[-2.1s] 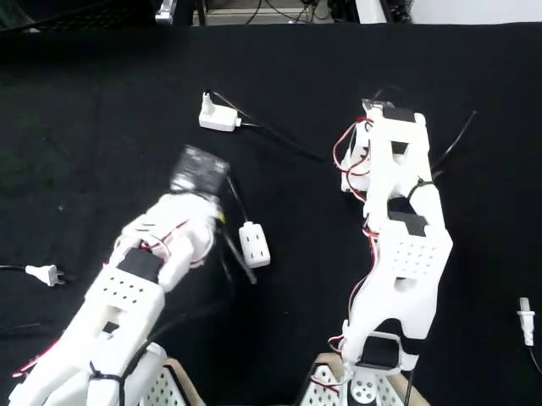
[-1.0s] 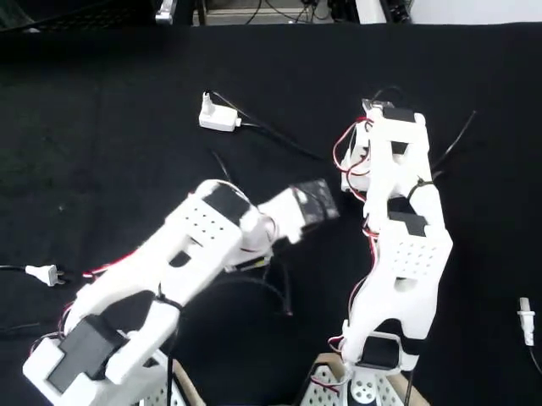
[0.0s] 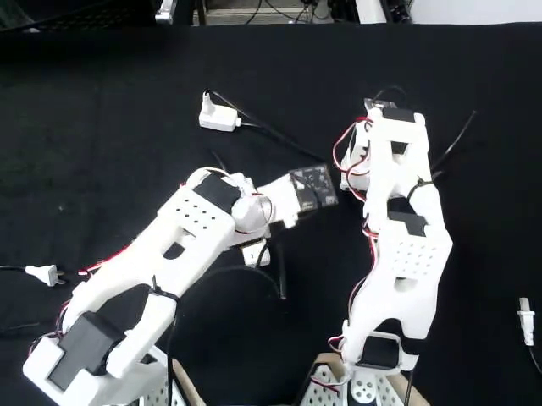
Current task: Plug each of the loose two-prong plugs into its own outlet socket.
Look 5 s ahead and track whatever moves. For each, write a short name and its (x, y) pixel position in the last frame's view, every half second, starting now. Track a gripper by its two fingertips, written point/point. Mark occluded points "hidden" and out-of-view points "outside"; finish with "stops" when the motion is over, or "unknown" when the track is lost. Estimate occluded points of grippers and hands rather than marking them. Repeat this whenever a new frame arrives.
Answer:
white two-prong plug with black cord: (264, 227) (264, 228) (268, 243) (269, 251) (269, 247) (269, 250) (266, 253) (264, 254) (268, 257) (268, 258) (264, 251)
left gripper: (258, 220)/(263, 234) (257, 222)/(264, 234) (262, 235)/(267, 249) (263, 242)/(267, 256) (263, 239)/(267, 253) (263, 241)/(267, 256) (261, 244)/(265, 258) (258, 245)/(264, 259) (261, 247)/(268, 265) (259, 247)/(274, 276) (252, 241)/(277, 270)

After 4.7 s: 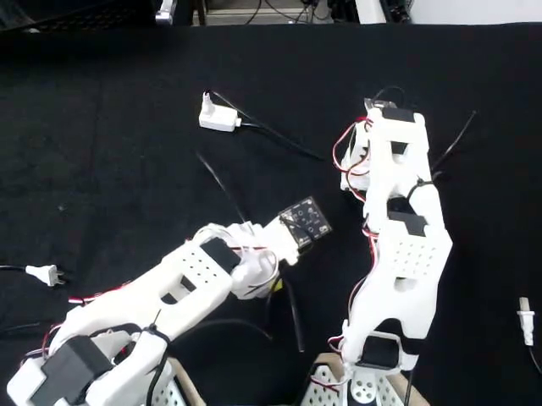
white two-prong plug with black cord: (268, 258) (262, 246) (264, 250) (266, 255) (265, 252) stops
left gripper: (258, 247)/(279, 282) (248, 237)/(275, 262) (253, 241)/(276, 270) (258, 245)/(277, 278) (258, 243)/(277, 275) (257, 240)/(276, 268) (258, 240)/(275, 265) (260, 240)/(274, 263) (261, 241)/(273, 263) (259, 242)/(273, 269) (256, 244)/(273, 276)

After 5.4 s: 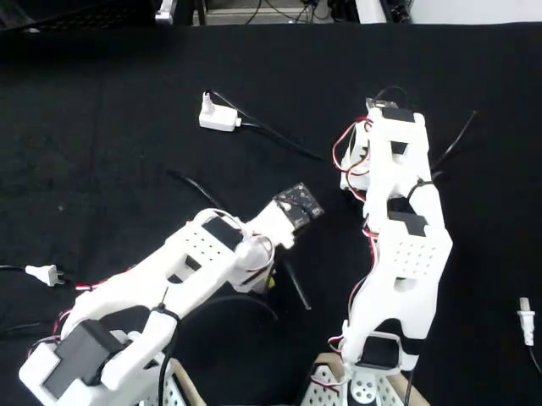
white outlet socket with black cord: (254, 243) (254, 243) (254, 243) (254, 243) hidden hidden hidden (251, 239) (234, 222) (206, 189) (219, 117)
left gripper: (254, 245)/(273, 282) (197, 229)/(226, 245) (125, 249)/(160, 244) (106, 270)/(138, 263) (106, 269)/(139, 261) stops
right gripper: (351, 187)/(385, 184) (351, 187)/(385, 184) (344, 186)/(379, 181) (315, 201)/(350, 188) (272, 241)/(305, 216) (237, 271)/(268, 237) (240, 258)/(267, 234) (240, 248)/(263, 230) (223, 230)/(246, 213) (196, 199)/(219, 181) (211, 131)/(235, 115)

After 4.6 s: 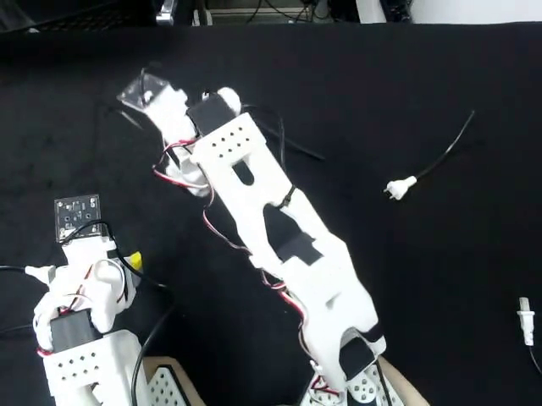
white outlet socket with black cord: (191, 169) (226, 104) (235, 103) (246, 105) (258, 107) hidden (269, 113) stops
white socket and plug assembly: (218, 115) (218, 115) (218, 115) (223, 104) (228, 92) hidden (229, 90) stops
left gripper: (108, 268)/(140, 261) (109, 267)/(142, 260) (111, 267)/(145, 260) (111, 267)/(145, 259) (111, 266)/(145, 258) (111, 266)/(145, 258) (112, 267)/(145, 260) (108, 267)/(141, 260) (34, 289)/(56, 271) outside outside
right gripper: (183, 182)/(206, 163) (218, 118)/(242, 102) (224, 113)/(249, 99) (228, 117)/(257, 99) (232, 121)/(264, 100) (239, 119)/(278, 95) (392, 112)/(434, 106) outside outside outside outside

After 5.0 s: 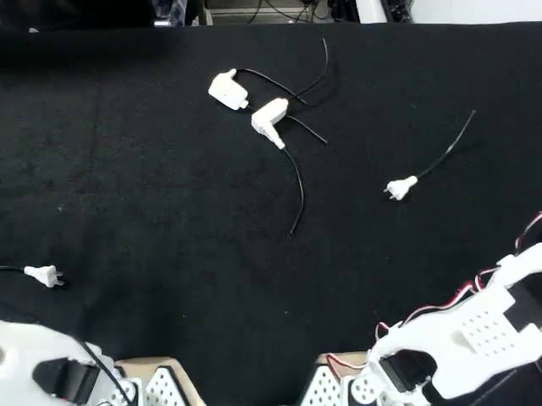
white outlet socket with black cord: hidden hidden hidden hidden hidden (24, 162) (167, 208) (228, 227) (223, 218) (210, 207) (206, 200)
left gripper: outside outside outside outside outside (17, 152)/(47, 149) (161, 195)/(188, 206) (222, 214)/(246, 231) (213, 211)/(238, 216) (197, 206)/(224, 197) (191, 198)/(221, 188)

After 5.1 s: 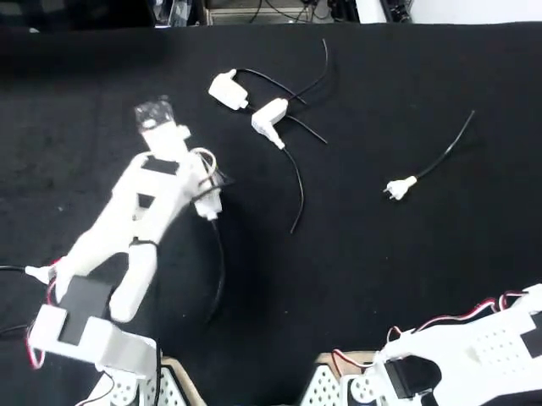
left gripper: (190, 195)/(220, 185) (157, 173)/(195, 149) (44, 225)/(82, 220) (49, 263)/(75, 254) (54, 285)/(74, 275) (59, 288)/(82, 279) (64, 292)/(86, 283) (67, 293)/(89, 286) (78, 302)/(97, 295) (90, 311)/(104, 304) (92, 312)/(106, 305)
right gripper: outside outside outside outside (513, 321)/(537, 326) (515, 324)/(537, 326) (518, 323)/(535, 325) (494, 288)/(508, 292) (369, 227)/(382, 221) (237, 241)/(245, 228) (175, 274)/(181, 256)

